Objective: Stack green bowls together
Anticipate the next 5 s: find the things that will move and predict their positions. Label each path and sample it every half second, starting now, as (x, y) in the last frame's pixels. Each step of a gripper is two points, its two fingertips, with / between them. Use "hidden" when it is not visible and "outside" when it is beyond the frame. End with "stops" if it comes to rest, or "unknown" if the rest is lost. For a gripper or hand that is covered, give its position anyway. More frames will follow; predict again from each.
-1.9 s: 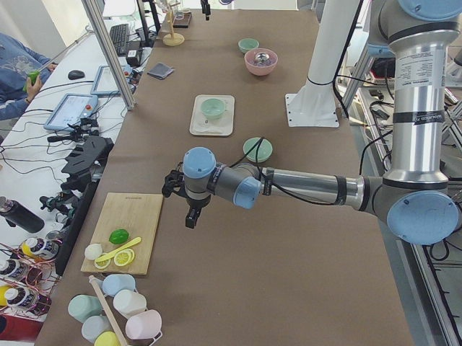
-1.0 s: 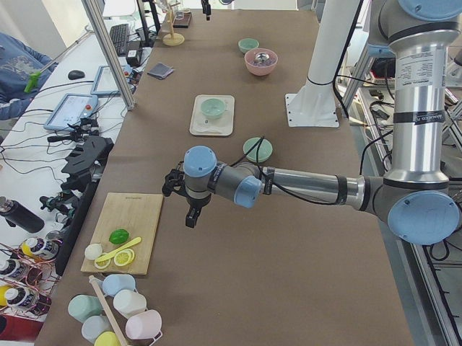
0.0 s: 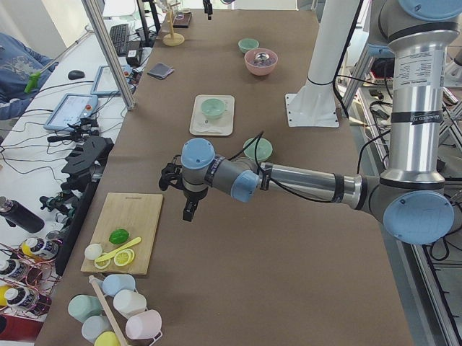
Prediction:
green bowl: (248, 46) (248, 46) (248, 46) (248, 46) (248, 46) (247, 46) (244, 46) (239, 45) (222, 45) (214, 54) (220, 73)
robot's left gripper: (190, 217)/(198, 195) (190, 214)/(197, 191) (193, 208)/(198, 186) (201, 187)/(203, 168) (207, 171)/(208, 153) (208, 168)/(208, 150) (208, 168)/(208, 150) (214, 165)/(213, 148) (235, 159)/(233, 144) (253, 159)/(252, 146) (257, 159)/(257, 151)
robot's right gripper: (210, 19)/(206, 12) (211, 19)/(207, 13) (210, 22)/(208, 16) (226, 30)/(224, 24) (242, 35)/(238, 31) (246, 39)/(242, 34) (245, 41)/(243, 39) (236, 40)/(236, 40) (215, 37)/(215, 37) (211, 46)/(211, 46) (219, 67)/(219, 67)

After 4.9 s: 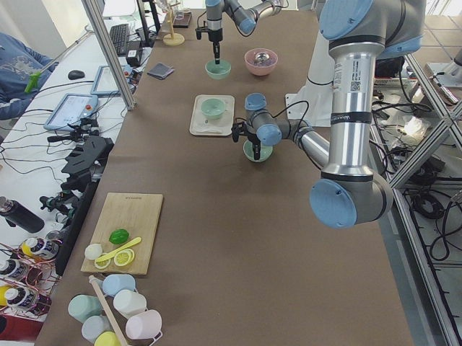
green bowl: (218, 69) (224, 83) (221, 91) (218, 98) (216, 103) stops
green bowl: (258, 150) (258, 147) (258, 147) (257, 146) (256, 143) (252, 136) (248, 130) (233, 113) (217, 95) (212, 91) (213, 98)
robot's left gripper: (256, 159)/(256, 149) (257, 160)/(256, 153) (257, 161)/(256, 152) (258, 156)/(258, 155) (258, 155)/(258, 155) (258, 154)/(258, 154) (252, 142)/(252, 142) (231, 117)/(231, 117) (219, 103)/(219, 103) (213, 100)/(213, 99) (211, 104)/(210, 98)
robot's right gripper: (217, 63)/(217, 62) (223, 76)/(223, 76) (224, 86)/(224, 86) (219, 96)/(219, 95) (214, 97)/(214, 97) (209, 94)/(209, 92) (208, 78)/(210, 72) (208, 54)/(209, 50) (210, 38)/(209, 33) (213, 31)/(211, 26) (213, 29)/(212, 24)

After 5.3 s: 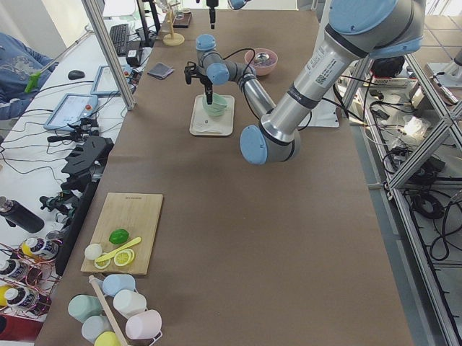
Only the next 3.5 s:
robot's left gripper: (210, 104)/(209, 93) (201, 104)/(201, 90) (188, 131)/(195, 117) (181, 185)/(195, 169) (194, 222)/(204, 200) (194, 231)/(201, 205) (193, 242)/(202, 216) (194, 242)/(203, 216)
robot's right gripper: (213, 28)/(212, 23) (213, 21)/(211, 16) (215, 9)/(212, 3) (220, 0)/outside stops

